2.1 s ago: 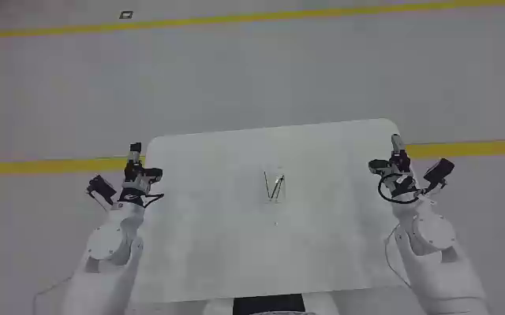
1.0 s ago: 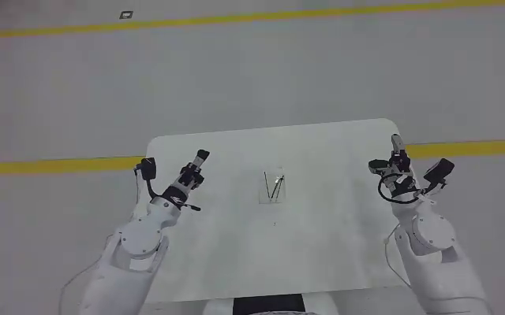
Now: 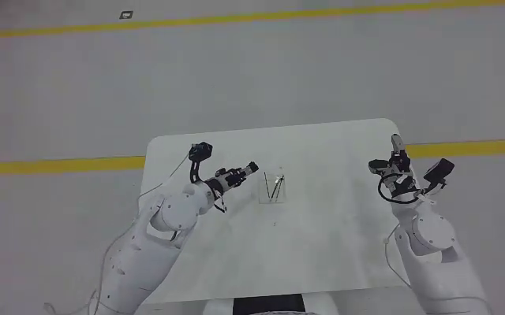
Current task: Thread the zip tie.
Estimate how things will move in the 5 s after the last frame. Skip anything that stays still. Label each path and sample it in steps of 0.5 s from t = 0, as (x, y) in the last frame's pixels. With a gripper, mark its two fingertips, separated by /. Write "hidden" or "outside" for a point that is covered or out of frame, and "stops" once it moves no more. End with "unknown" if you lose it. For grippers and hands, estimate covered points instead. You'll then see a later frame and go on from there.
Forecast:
robot's left gripper: (225, 176)/(256, 165) (226, 175)/(257, 164) (243, 166)/(279, 162) (245, 169)/(281, 166) (249, 180)/(287, 181) (250, 179)/(289, 180) (252, 177)/(292, 181) (253, 179)/(294, 186) (253, 181)/(293, 186) stops

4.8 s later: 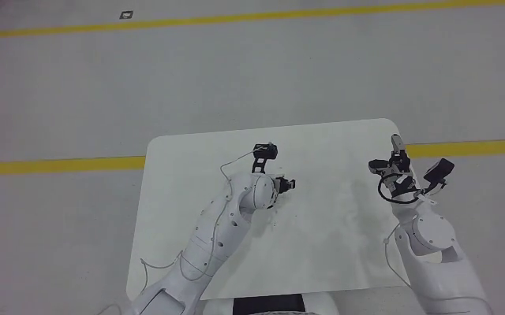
robot's left gripper: (255, 179)/(296, 184) (254, 179)/(294, 181) (255, 178)/(293, 181) (262, 179)/(280, 180) (262, 180)/(278, 181) (261, 180)/(276, 181) (260, 181)/(274, 182) (268, 182)/(268, 182) (269, 182)/(269, 182) (270, 184)/(271, 184) (260, 183)/(278, 185)

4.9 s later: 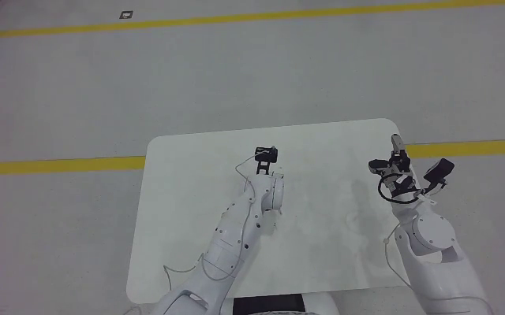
robot's left gripper: (262, 183)/(277, 185) (261, 183)/(272, 184) (262, 183)/(271, 185) (266, 184)/(267, 184) (267, 184)/(267, 184) (264, 183)/(264, 183) (263, 182)/(263, 182) (263, 175)/(263, 175) (259, 177)/(259, 178) stops

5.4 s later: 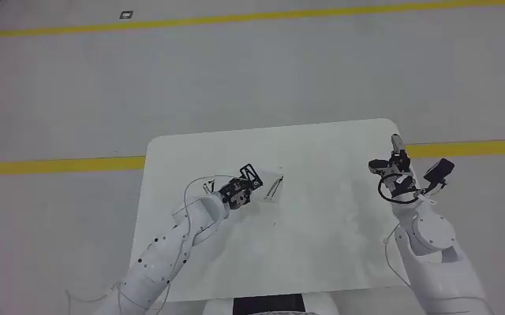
black zip tie: hidden (252, 189) (249, 195) (249, 185) (247, 182) stops
robot's left gripper: (252, 181)/(252, 182) (250, 189)/(250, 190) (249, 192)/(249, 193) (246, 182)/(246, 182) (243, 178)/(244, 178) stops
robot's right gripper: (397, 134)/(375, 162) (397, 134)/(375, 162) (397, 134)/(375, 162) (377, 136)/(367, 163) (319, 152)/(333, 170) (304, 154)/(322, 169) (281, 160)/(303, 173) (269, 178)/(283, 200) (265, 180)/(275, 207) (262, 178)/(267, 209) (263, 175)/(266, 207)

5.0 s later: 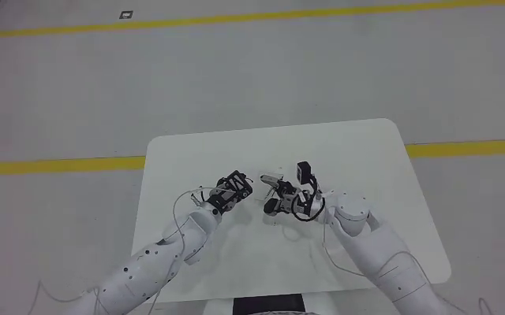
black zip tie: (247, 178) (247, 178) (247, 178) (247, 178) (248, 179) (249, 179) (259, 178) (265, 176) (273, 176) stops
robot's left gripper: (242, 175)/(242, 175) (242, 175)/(242, 175) (242, 175)/(242, 175) (242, 175)/(242, 175) (242, 175)/(242, 175) (242, 175)/(242, 175) (229, 163)/(252, 190) (225, 161)/(253, 195) (219, 168)/(245, 201) (219, 167)/(247, 198) (225, 171)/(251, 190)
robot's right gripper: (263, 175)/(266, 207) (259, 174)/(261, 199) (254, 180)/(255, 185) (252, 178)/(252, 182) (250, 178)/(250, 180) (250, 179)/(250, 180) (260, 177)/(260, 177) (267, 175)/(267, 176) (277, 175)/(277, 175) stops

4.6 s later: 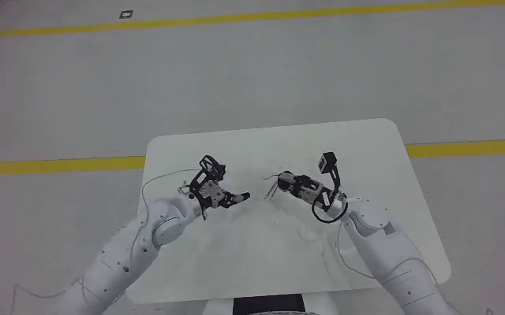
black zip tie: (275, 176) (275, 176) (275, 176) (275, 176) (275, 176) (271, 177) (262, 182) (252, 187) (247, 187) stops
robot's left gripper: (222, 168)/(249, 197) (224, 171)/(249, 188) (225, 175)/(248, 188) (228, 191)/(236, 184) (228, 198)/(229, 185) (235, 200)/(229, 182) (242, 197)/(235, 178) (246, 204)/(236, 181) (250, 208)/(239, 183) (251, 211)/(238, 184) (253, 203)/(248, 192)
robot's right gripper: (278, 175)/(278, 176) (278, 175)/(278, 176) (278, 175)/(278, 176) (278, 175)/(278, 176) (278, 175)/(278, 176) (276, 177)/(276, 177) (267, 182)/(267, 182) (261, 184)/(261, 185) (256, 186)/(256, 186) (251, 188)/(251, 189) (253, 189)/(253, 189)

